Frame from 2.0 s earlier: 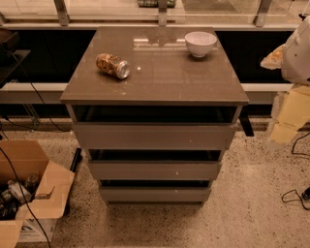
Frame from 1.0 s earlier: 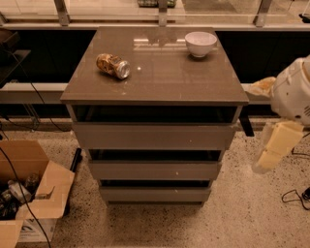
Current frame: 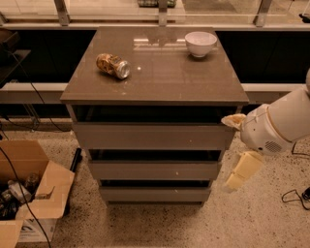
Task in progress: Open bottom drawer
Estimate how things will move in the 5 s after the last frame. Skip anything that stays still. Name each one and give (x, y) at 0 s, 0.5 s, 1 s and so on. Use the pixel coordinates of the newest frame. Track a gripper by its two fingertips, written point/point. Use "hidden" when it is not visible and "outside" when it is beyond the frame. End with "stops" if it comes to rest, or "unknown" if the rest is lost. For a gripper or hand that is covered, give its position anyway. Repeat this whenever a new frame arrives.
robot gripper: (222, 121)/(227, 189) (217, 134)/(216, 200) (210, 154)/(201, 214) (199, 165)/(189, 216) (193, 170)/(182, 219) (186, 179)/(175, 225) (180, 186)/(169, 227) (178, 188)/(166, 225) (180, 187)/(165, 222) (184, 185)/(164, 216) (188, 182)/(165, 207)

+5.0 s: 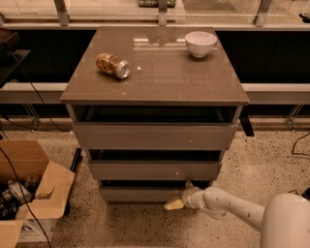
gray drawer: (155, 191) (155, 191) (155, 191) (155, 192) (155, 194) (155, 195) (155, 195) (154, 196) (154, 197) stops
robot gripper: (188, 182)/(165, 207) (185, 183)/(165, 204) (180, 187)/(167, 208) (176, 192)/(173, 203) (176, 195)/(175, 201) (177, 196)/(173, 211) (178, 196)/(171, 221) (177, 197)/(172, 214) (178, 199)/(174, 212) (178, 201)/(175, 210) (177, 202)/(174, 215)

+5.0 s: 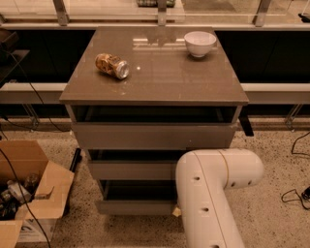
gray drawer: (154, 198) (154, 198) (154, 199) (154, 202) (154, 204) (154, 207) (153, 210) stops
robot gripper: (177, 202)/(174, 215) (174, 202)/(177, 233) (175, 201)/(184, 237) (176, 206)/(182, 232) (176, 212)/(180, 226) (177, 217)/(178, 225) (176, 222)/(179, 231) (177, 223)/(181, 235) (177, 223)/(183, 242) (181, 213)/(189, 246) (186, 214)/(194, 246)

